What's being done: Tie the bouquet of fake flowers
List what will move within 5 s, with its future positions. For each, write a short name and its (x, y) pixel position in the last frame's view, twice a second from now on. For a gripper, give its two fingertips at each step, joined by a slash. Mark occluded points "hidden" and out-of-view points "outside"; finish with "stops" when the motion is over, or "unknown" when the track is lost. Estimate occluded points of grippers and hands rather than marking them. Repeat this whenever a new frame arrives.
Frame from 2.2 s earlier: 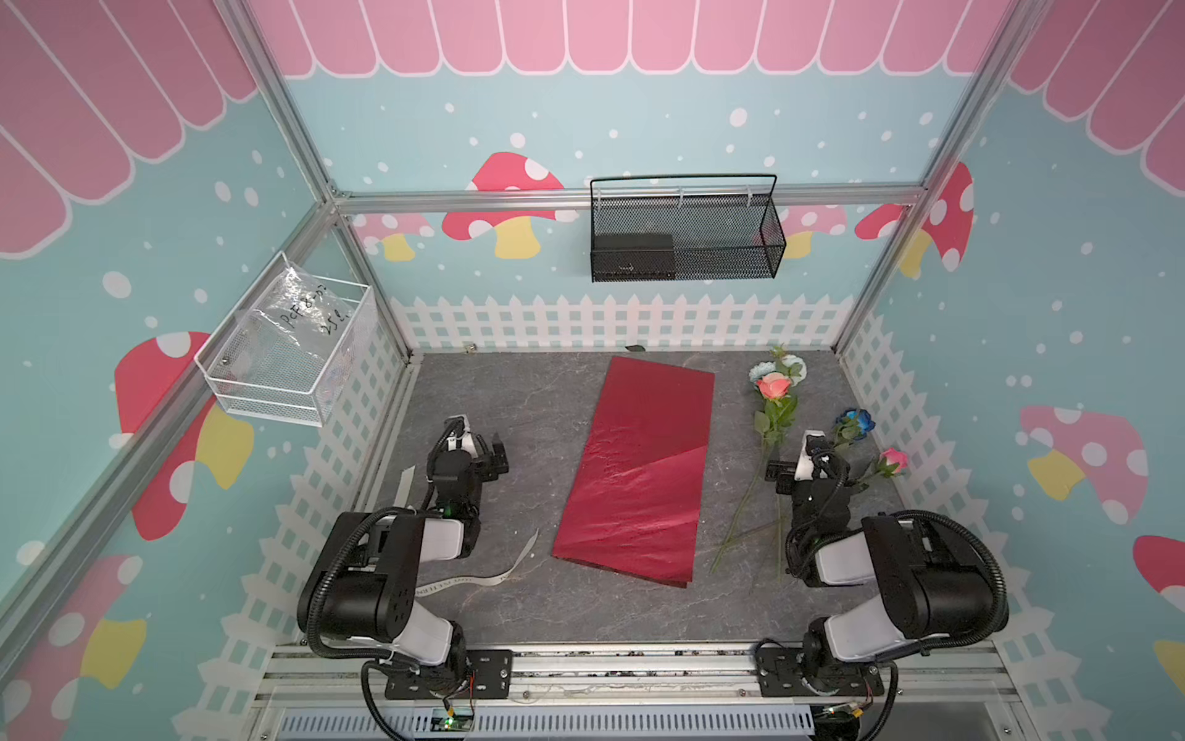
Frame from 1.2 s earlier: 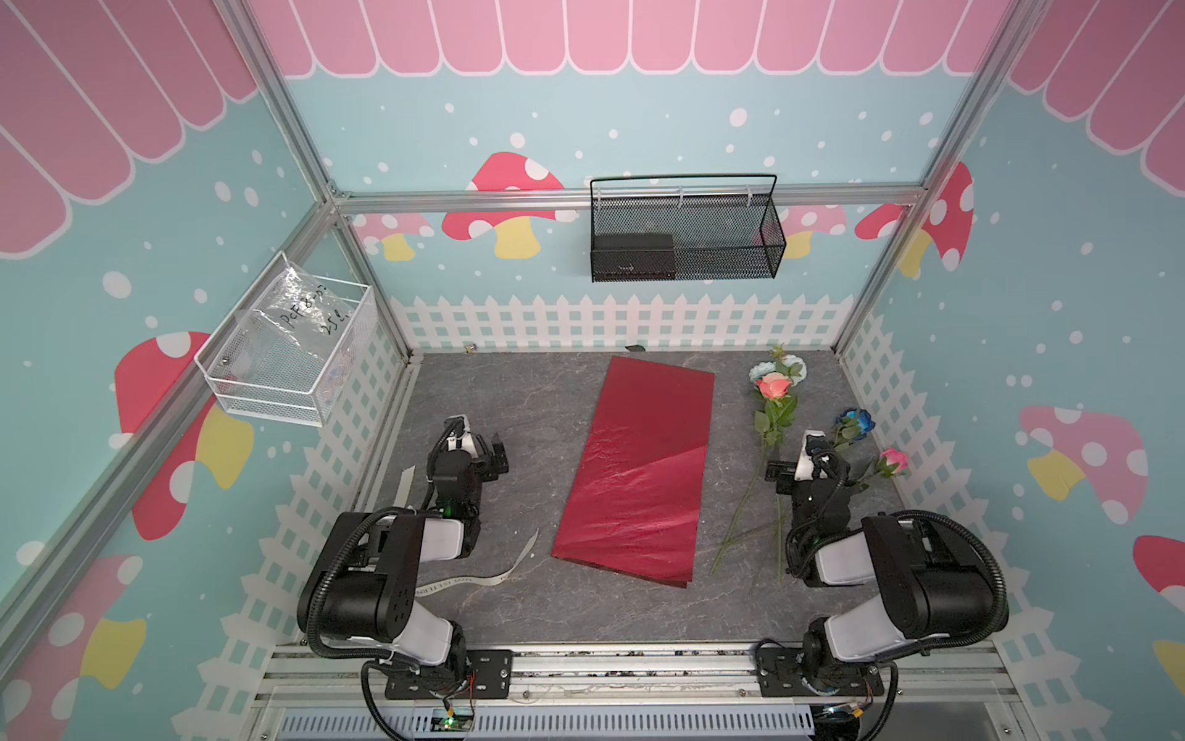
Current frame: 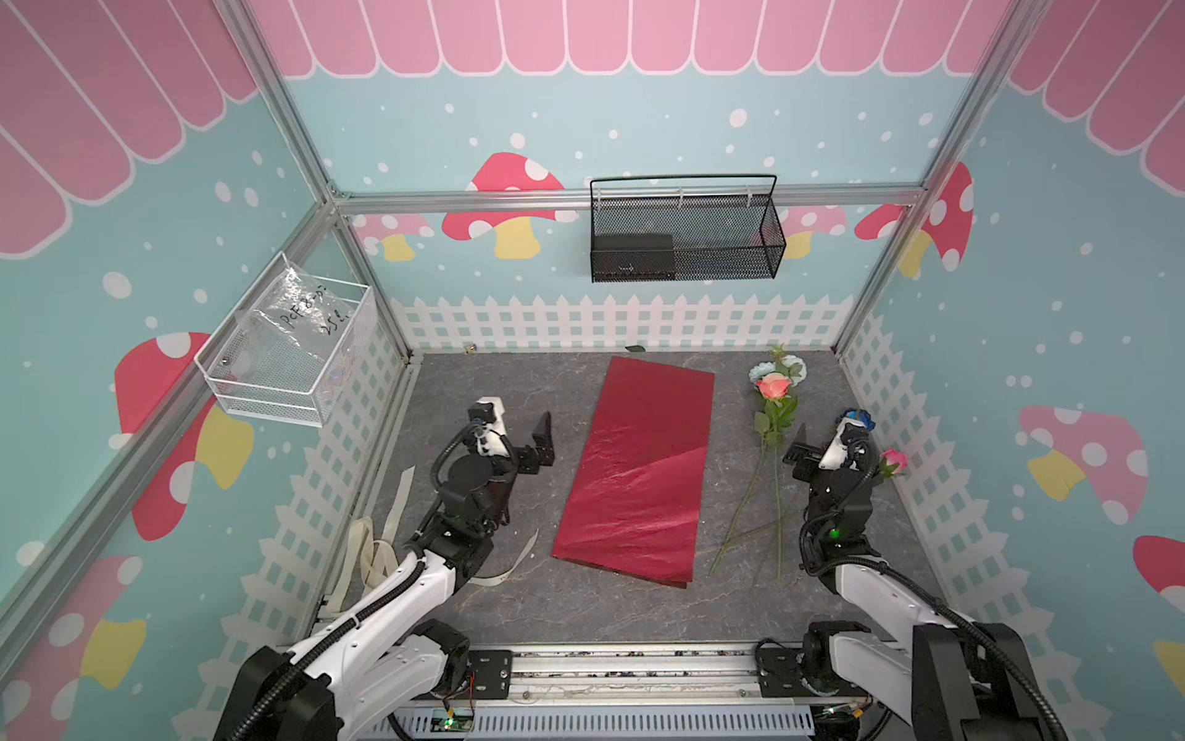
red wrapping paper: (639, 472) (639, 472) (639, 472) (640, 473) (642, 474) (644, 474) (638, 473) (619, 463) (604, 453) stops
left gripper: (492, 409)/(548, 415) (649, 491)/(674, 515) (705, 562)/(710, 579) (692, 560)/(695, 567) (669, 525)/(673, 531) (646, 489)/(650, 495) (565, 459)/(570, 462) (509, 447)/(515, 449) (472, 434)/(478, 436) stops
right gripper: (800, 430)/(844, 441) (794, 451)/(834, 460) (789, 462)/(827, 470) (784, 462)/(822, 468) (776, 460)/(814, 465) (768, 458)/(807, 461) (693, 470)/(707, 475) (675, 476)/(683, 482) (674, 489)/(681, 494) (678, 504)/(685, 509) (690, 487)/(699, 491)

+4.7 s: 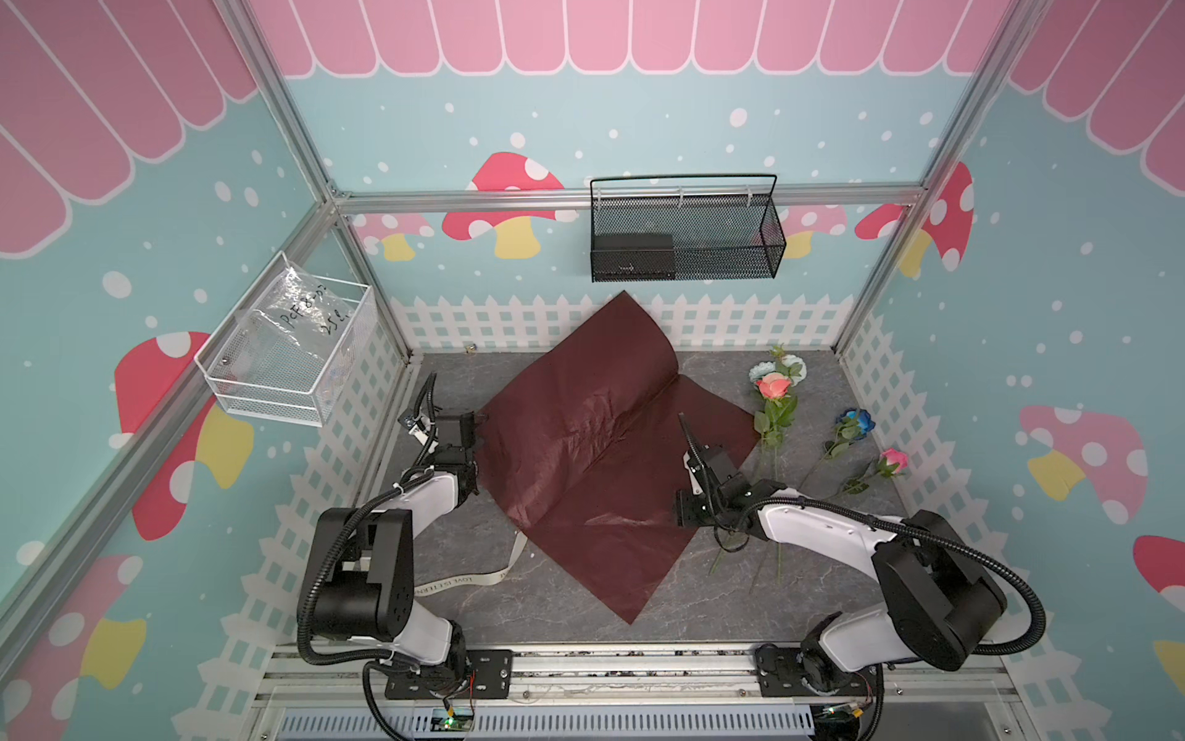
red wrapping paper: (607, 450) (615, 458) (615, 458) (613, 459) (613, 459) (612, 460) (611, 469) (618, 484) (625, 485) (631, 491) (633, 495)
left gripper: (470, 422)/(476, 426) (474, 428)/(480, 431) (472, 422)/(480, 427) (477, 416)/(497, 413) (583, 438)/(594, 441) (611, 449)/(618, 455) (595, 444)/(603, 452) (590, 451)/(597, 459) (580, 481)/(588, 491) (581, 476)/(588, 486) (577, 469)/(584, 479)
right gripper: (679, 504)/(687, 509) (702, 474)/(712, 478) (761, 472)/(774, 474) (762, 472)/(775, 474) (728, 465)/(738, 469) (679, 449)/(689, 452) (668, 469)/(677, 473) (677, 484)/(686, 487) (681, 477)/(690, 480) (707, 465)/(724, 468) (730, 463)/(749, 465)

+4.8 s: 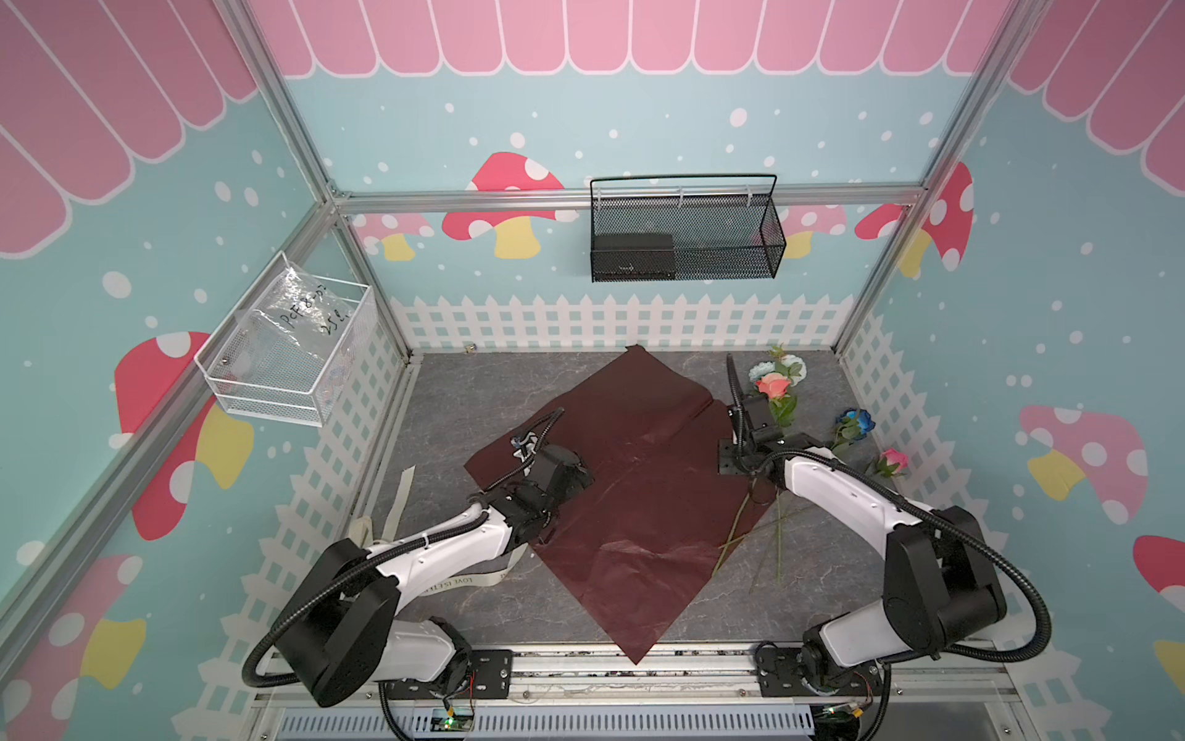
peach fake rose: (761, 446) (761, 446) (742, 437) (709, 420) (677, 403) (653, 395) (635, 391) (632, 398) stops
left gripper: (581, 472)/(589, 482) (572, 464)/(580, 476) (564, 462)/(572, 475) (556, 462)/(565, 477) stops
right gripper: (722, 459)/(743, 461) (738, 467)/(757, 469) (729, 461)/(745, 462) (703, 444)/(714, 446) (677, 428)/(684, 429) (654, 415)/(659, 417) (635, 407)/(640, 409) (635, 409)/(643, 411) (660, 411)/(679, 413) (741, 451)/(764, 454) (762, 469)/(783, 471)

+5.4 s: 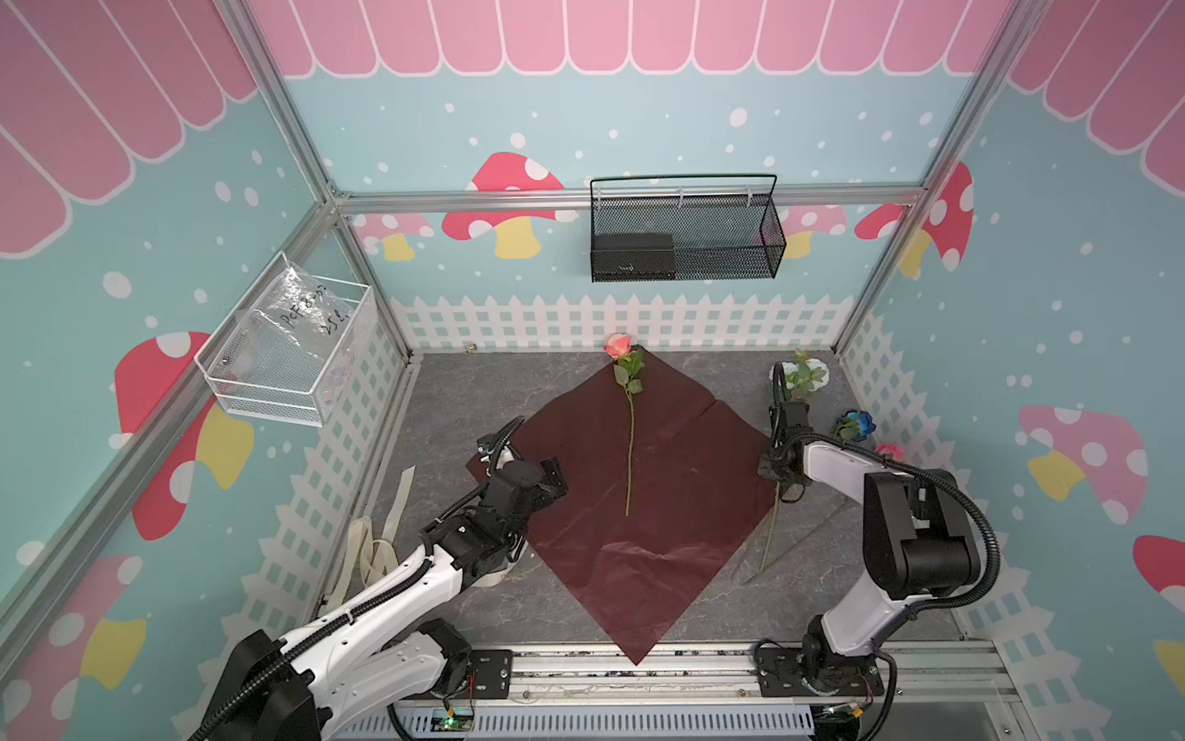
pale blue fake flower: (791, 428) (748, 371) (667, 369) (658, 377) (650, 386) stops
dark blue fake rose: (822, 463) (822, 463) (822, 463) (822, 463) (822, 463) (822, 463) (822, 463) (822, 463) (822, 462) (817, 445) (813, 428)
right gripper: (774, 471)/(781, 472) (744, 435)/(750, 437) (667, 424)/(672, 426) (660, 422)/(671, 425) (654, 420)/(669, 423) (677, 430)/(696, 434) (774, 468)/(796, 474) (795, 459)/(815, 471) (800, 459)/(814, 469) (801, 445)/(811, 453) (802, 432)/(808, 437)

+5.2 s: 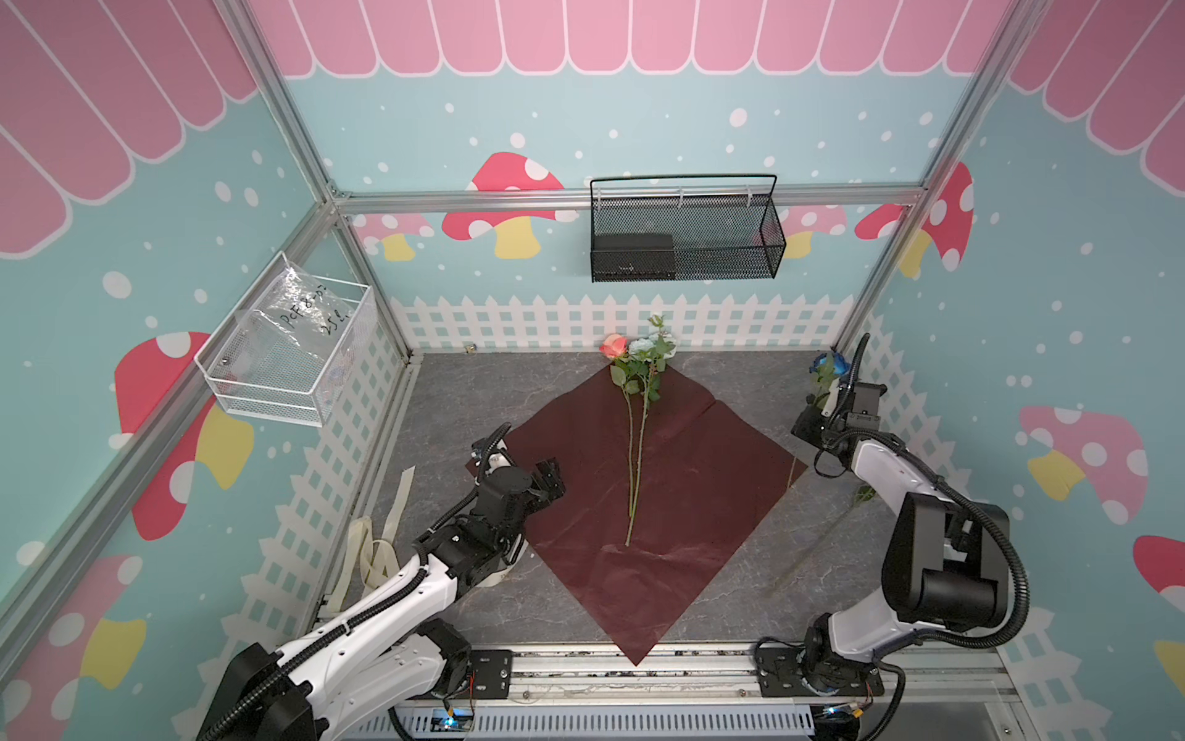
dark blue fake rose: (811, 422) (737, 402) (687, 392) (674, 398) (663, 404) stops
right gripper: (802, 428)/(807, 432) (731, 404)/(737, 407) (684, 390)/(690, 394) (672, 394)/(678, 397) (664, 396)/(670, 400) (667, 395)/(680, 402) (721, 425)/(737, 433) (797, 471)/(815, 481) (822, 493)/(840, 506) (834, 487)/(845, 496) (842, 478)/(849, 485)

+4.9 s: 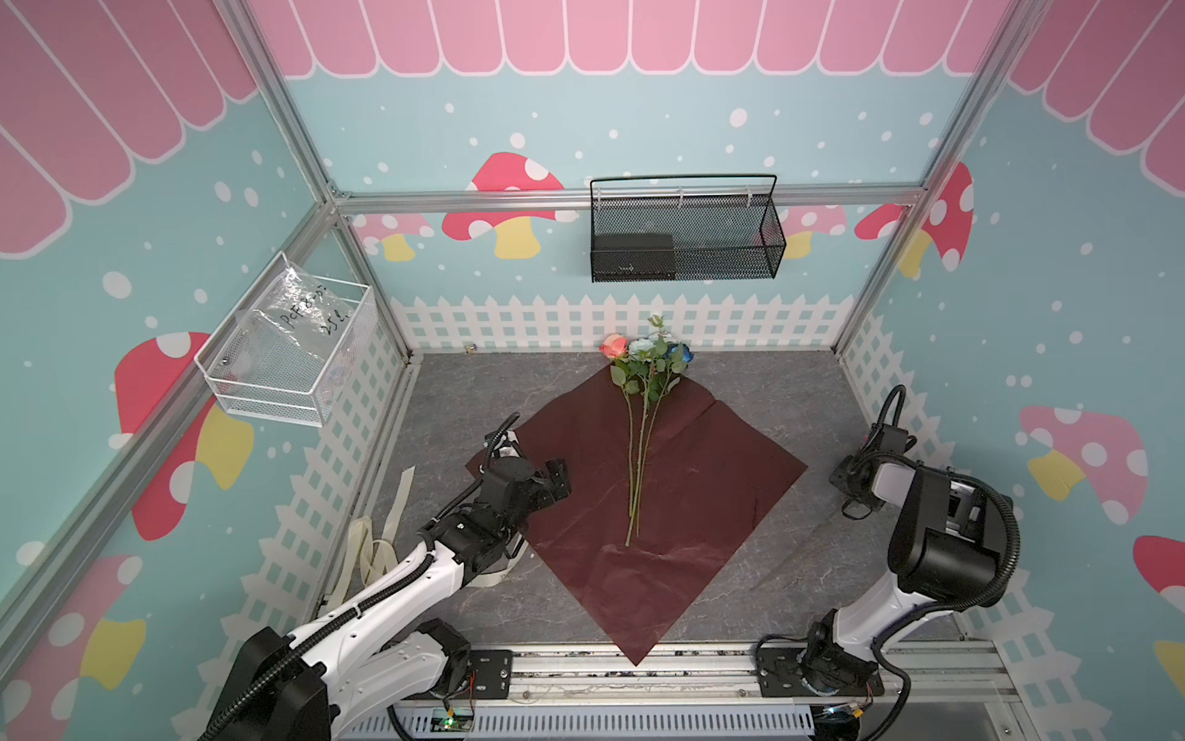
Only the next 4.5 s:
pink fake rose: (852, 500) (846, 473) (833, 437) (784, 401) (710, 396) (674, 396) (657, 404) stops
left gripper: (561, 467)/(567, 484) (561, 467)/(568, 484) (562, 467)/(569, 484) (566, 466)/(572, 483) (569, 465)/(575, 482) (572, 467)/(578, 484) (572, 467)/(578, 484) (571, 464)/(576, 481) (565, 486)/(572, 501) (559, 515)/(567, 528)
right gripper: (842, 482)/(850, 489) (840, 464)/(847, 469) (829, 438)/(834, 442) (781, 402)/(787, 406) (714, 379)/(720, 383) (679, 378)/(685, 381) (663, 383)/(668, 387) (664, 383)/(676, 389) (668, 412)/(684, 417) (673, 448)/(693, 452)

